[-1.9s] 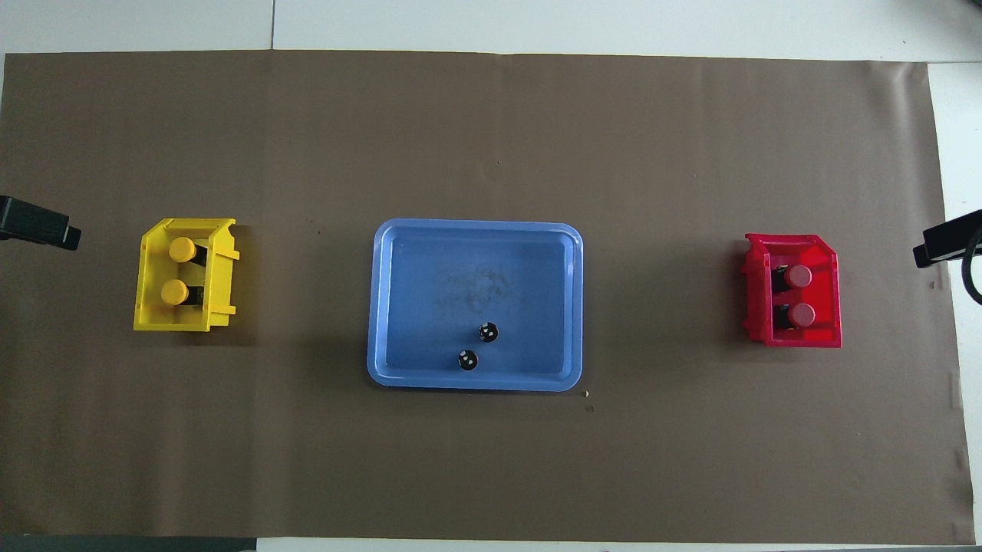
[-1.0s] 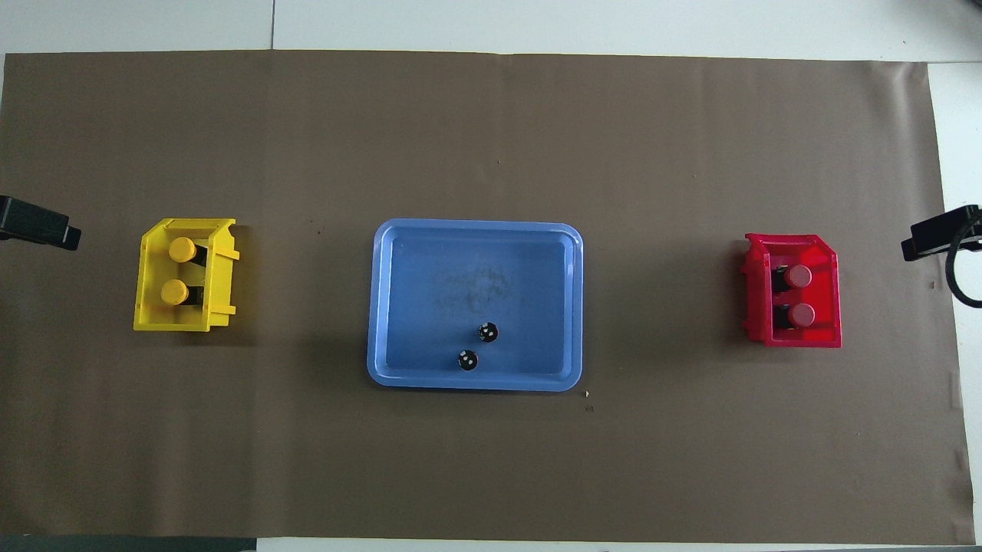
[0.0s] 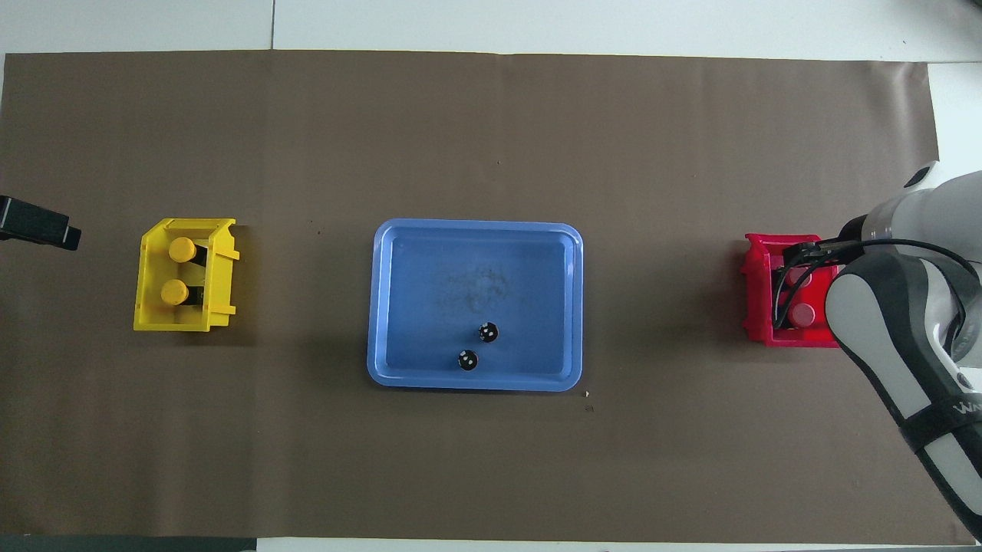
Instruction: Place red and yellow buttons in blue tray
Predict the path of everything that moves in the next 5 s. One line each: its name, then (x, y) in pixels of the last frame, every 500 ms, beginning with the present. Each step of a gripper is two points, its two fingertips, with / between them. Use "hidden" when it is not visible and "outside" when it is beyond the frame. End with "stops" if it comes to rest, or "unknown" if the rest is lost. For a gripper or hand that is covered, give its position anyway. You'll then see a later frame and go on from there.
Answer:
red button: (793, 278) (793, 278) (793, 278) (795, 275) (805, 258) (721, 221) hidden hidden (497, 271) stops
yellow button: (187, 251) (187, 251) (187, 251) (187, 251) (187, 251) (187, 251) (187, 251) (187, 251) (187, 251) (175, 241) (268, 248)
robot's left gripper: (67, 238)/outside (67, 238)/outside (76, 240)/outside (75, 245)/outside (68, 244)/outside (140, 242)/(62, 240) (160, 230)/(92, 230) (182, 224)/(138, 226) (198, 239)/(156, 241) (193, 243)/(168, 244) (263, 213)/(233, 217)
robot's right gripper: (833, 256)/(790, 260) (823, 264)/(782, 267) (821, 269)/(782, 273) (810, 273)/(784, 277) (845, 246)/(818, 251) (700, 212)/(670, 214) (523, 265)/(497, 263) (514, 271)/(489, 269) (572, 233)/(510, 227) (812, 249)/(742, 251) (851, 284)/(802, 287)

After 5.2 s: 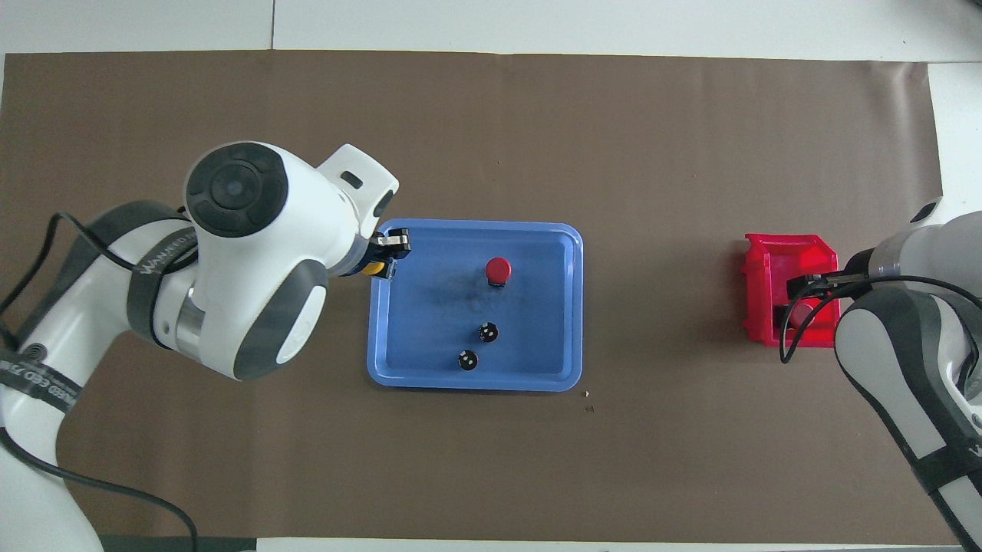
red button: (795, 316) (795, 316) (795, 316) (795, 316) (797, 315) (775, 282) hidden (546, 264) stops
yellow button: (376, 265) (447, 285) (457, 284) stops
yellow button: hidden (181, 293) (181, 293) hidden (181, 293) (181, 293) (181, 293) (171, 284) (257, 278) (376, 284) (412, 286)
robot's left gripper: (381, 252)/(354, 256) (462, 276)/(439, 281) (464, 264)/(416, 274) (338, 242)/(275, 245) (178, 232)/(124, 231) (185, 263)/(141, 262) (189, 283)/(145, 282) (187, 287)/(163, 287) (213, 248)/(184, 249) (411, 287)/(386, 291) (418, 279)/(394, 283)
robot's right gripper: (838, 288)/(794, 290) (825, 299)/(786, 302) (821, 305)/(783, 308) (825, 307)/(787, 311) (815, 310)/(790, 313) (839, 278)/(812, 283) (636, 227)/(608, 227) (556, 251)/(531, 250) (563, 258)/(535, 256) (622, 225)/(559, 216) (809, 214)/(731, 199)

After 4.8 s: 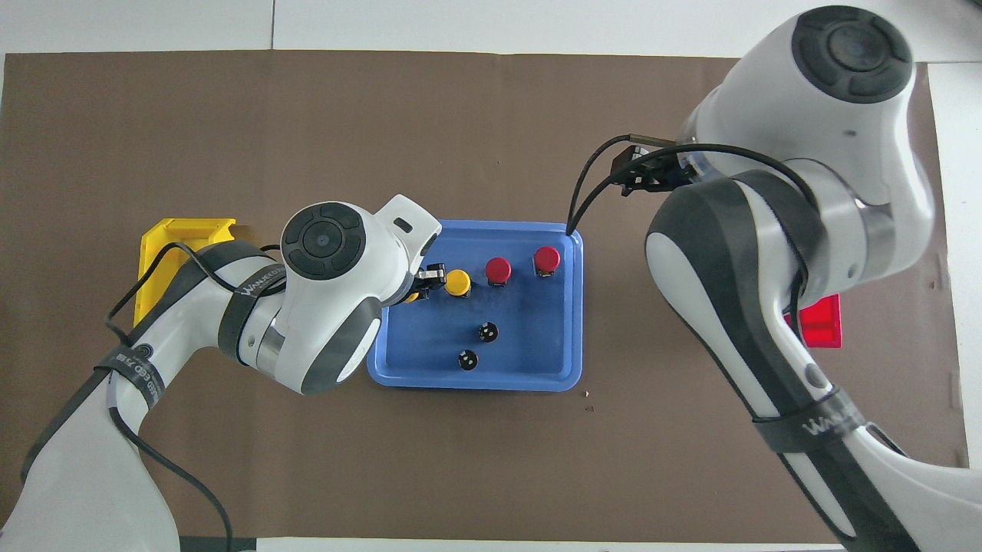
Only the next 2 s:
robot's left gripper: (418, 283)/(393, 286) (413, 268)/(372, 274) (296, 221)/(225, 226) (131, 240)/(53, 237) (105, 241)/(26, 237)
robot's right gripper: (717, 204)/(647, 189) (942, 243)/(855, 232) outside/(910, 252) outside/(923, 255) outside/(919, 256)

